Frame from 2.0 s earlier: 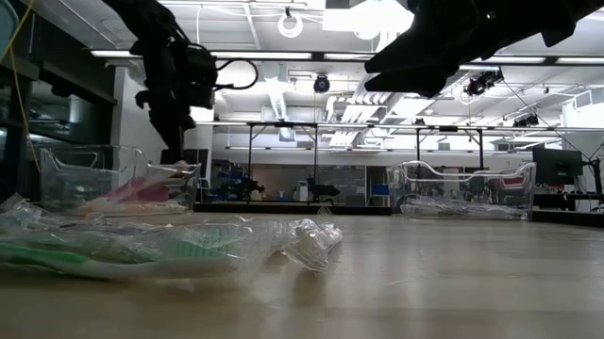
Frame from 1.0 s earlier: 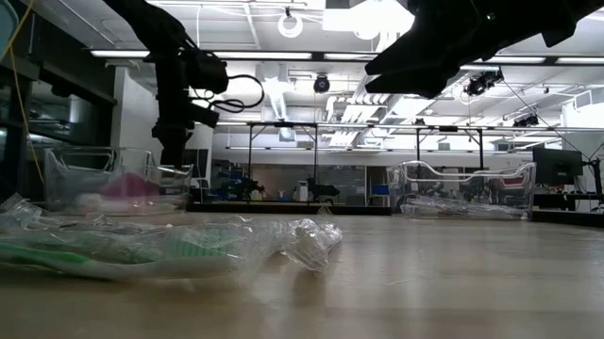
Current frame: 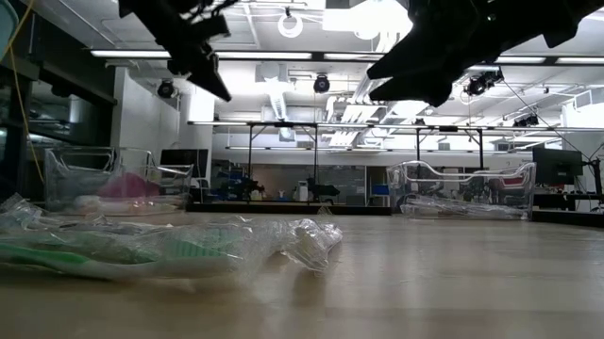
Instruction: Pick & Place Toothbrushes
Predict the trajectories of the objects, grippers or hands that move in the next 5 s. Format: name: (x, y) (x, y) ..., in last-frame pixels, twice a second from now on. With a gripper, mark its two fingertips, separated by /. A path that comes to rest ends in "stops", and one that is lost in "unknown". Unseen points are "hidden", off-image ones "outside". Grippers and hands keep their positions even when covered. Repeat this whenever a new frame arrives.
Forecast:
wrapped light green toothbrush: (257, 228) (257, 228) (257, 228) (257, 228) (257, 228) (257, 228) (258, 227) (262, 225) (265, 223) (295, 199) (411, 123)
robot's left gripper: (227, 103)/(227, 103) (233, 86)/(233, 86) (219, 54)/(219, 54) (205, 52)/(205, 52) (203, 56)/(202, 56) (202, 58)/(202, 58) (201, 61)/(201, 61) stops
robot's right gripper: (368, 77)/(370, 97) (389, 96)/(389, 124) (398, 75)/(386, 106) (335, 112)/(321, 114) (342, 138)/(327, 146) (361, 184)/(329, 174) (341, 221)/(309, 204) (333, 237)/(310, 226) (326, 238)/(324, 236) (334, 198)/(333, 198) (469, 123)/(469, 123)

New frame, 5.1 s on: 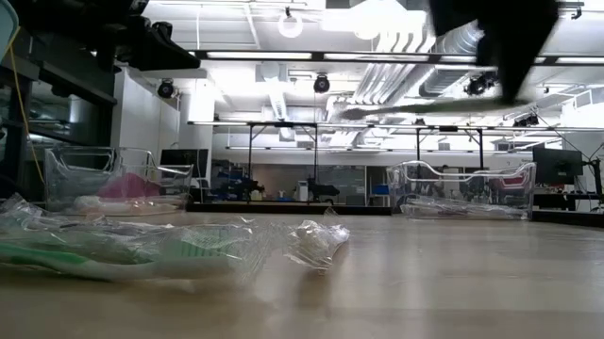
wrapped light green toothbrush: (434, 108) (564, 103) hidden hidden hidden hidden hidden hidden hidden hidden hidden
robot's right gripper: (507, 106)/(507, 107) outside outside outside outside outside outside outside (593, 68)/(580, 84) (435, 93)/(409, 105) (405, 179)/(367, 171)

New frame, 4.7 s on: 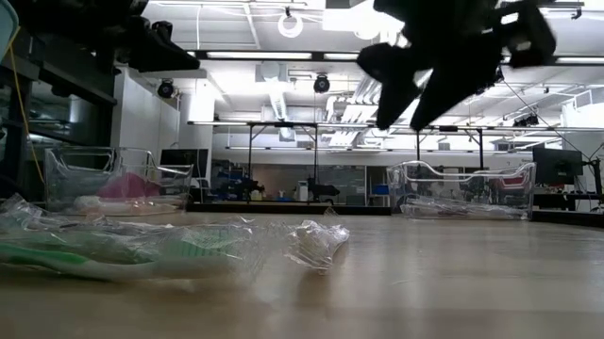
wrapped orange toothbrush: (318, 242) (318, 242) (318, 242) (318, 242) (306, 239) (302, 207) (331, 142) (341, 148) (327, 141) (306, 100) (294, 29)
wrapped green and white toothbrush: (99, 258) (99, 258) (99, 258) (99, 258) (87, 261) (71, 265) stops
robot's left gripper: (199, 66)/(199, 66) (198, 69)/(198, 69) (195, 75)/(195, 75) (194, 77)/(194, 77) (194, 77)/(194, 77) (194, 77)/(194, 77) (204, 76)/(204, 76) (227, 91)/(227, 92) (244, 93)/(243, 93) (256, 83)/(254, 89) (260, 52)/(257, 52)
robot's right gripper: (414, 127)/(384, 127) (376, 200)/(338, 184) (346, 212)/(309, 194) (351, 243)/(312, 227) (339, 241)/(333, 239) (396, 228)/(395, 228) (373, 149)/(372, 149) (371, 150)/(371, 150) (354, 161)/(355, 160) (327, 123)/(327, 122) (298, 40)/(298, 41)

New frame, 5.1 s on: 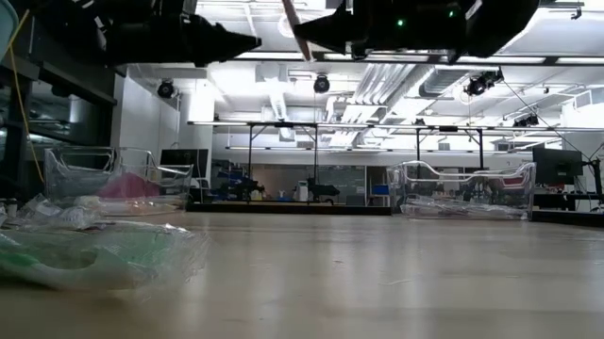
wrapped orange toothbrush: (292, 13) (260, 24) (253, 32) (247, 40) (248, 52) (223, 75) (186, 100) (153, 127) (144, 146) (143, 161) (136, 186)
robot's left gripper: (260, 44)/(256, 43) (260, 30)/(254, 27) (259, 27)/(253, 25) (257, 29)/(256, 29) (259, 41)/(258, 41) (243, 69)/(243, 70) (193, 105)/(194, 106) (159, 119)/(160, 120) (149, 152)/(150, 152) (146, 161)/(147, 161) (145, 160)/(148, 163)
robot's right gripper: (296, 34)/(296, 35) (268, 49)/(269, 49) (257, 65)/(258, 65) (256, 65)/(257, 65) (254, 71)/(266, 75) (273, 91)/(284, 92) (277, 102)/(288, 103) (277, 102)/(289, 104) (277, 102)/(289, 104) (278, 105)/(290, 107) (279, 108)/(291, 110)

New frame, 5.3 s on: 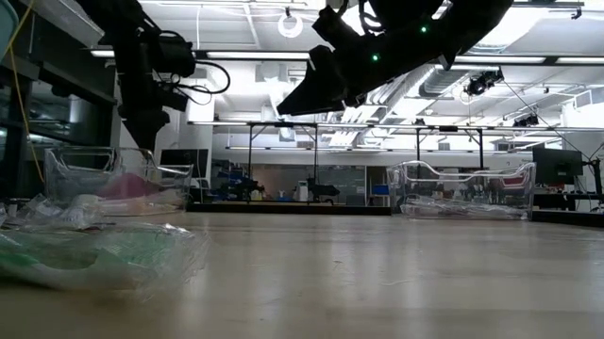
wrapped gray toothbrush: (99, 229) (99, 229) (99, 229) (99, 229) (99, 229) (99, 229) (99, 229) (99, 229) (104, 228) (158, 195) (233, 138)
robot's left gripper: (144, 157)/(147, 160) (151, 148)/(152, 151) (158, 121)/(155, 122) (158, 107)/(146, 108) (146, 134)/(129, 135) (104, 169)/(80, 166) (70, 196)/(40, 193) (67, 227)/(37, 229) (63, 230)/(47, 231) (104, 208)/(96, 209) (201, 144)/(197, 147)
robot's right gripper: (280, 110)/(291, 111) (282, 113)/(293, 114) (283, 117)/(294, 119) (296, 117)/(304, 118) (327, 118)/(331, 121) stops

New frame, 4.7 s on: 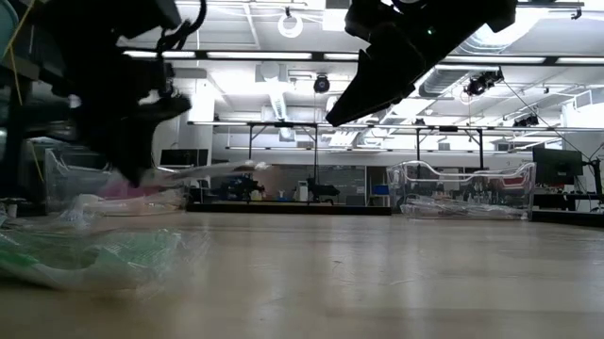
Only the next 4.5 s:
wrapped gray toothbrush: (192, 173) (261, 115) (290, 77) (308, 54) (310, 54) (324, 72) (391, 75) (448, 60) (459, 66) (457, 84)
robot's left gripper: (147, 183)/(141, 185) (213, 127)/(210, 131) (248, 106)/(247, 109) (267, 93)/(266, 96) (266, 94)/(265, 97) (265, 89)/(261, 100) (256, 78)/(251, 96) (250, 103)/(246, 117) (254, 101)/(250, 116) (257, 101)/(253, 115)
robot's right gripper: (329, 119)/(333, 123) (343, 136)/(348, 132) (324, 106)/(335, 104) (315, 33)/(324, 40) (318, 21)/(321, 24) (324, 40)/(326, 41) (387, 56)/(391, 55) (444, 33)/(448, 33) (460, 49)/(464, 50) (459, 59)/(462, 61)

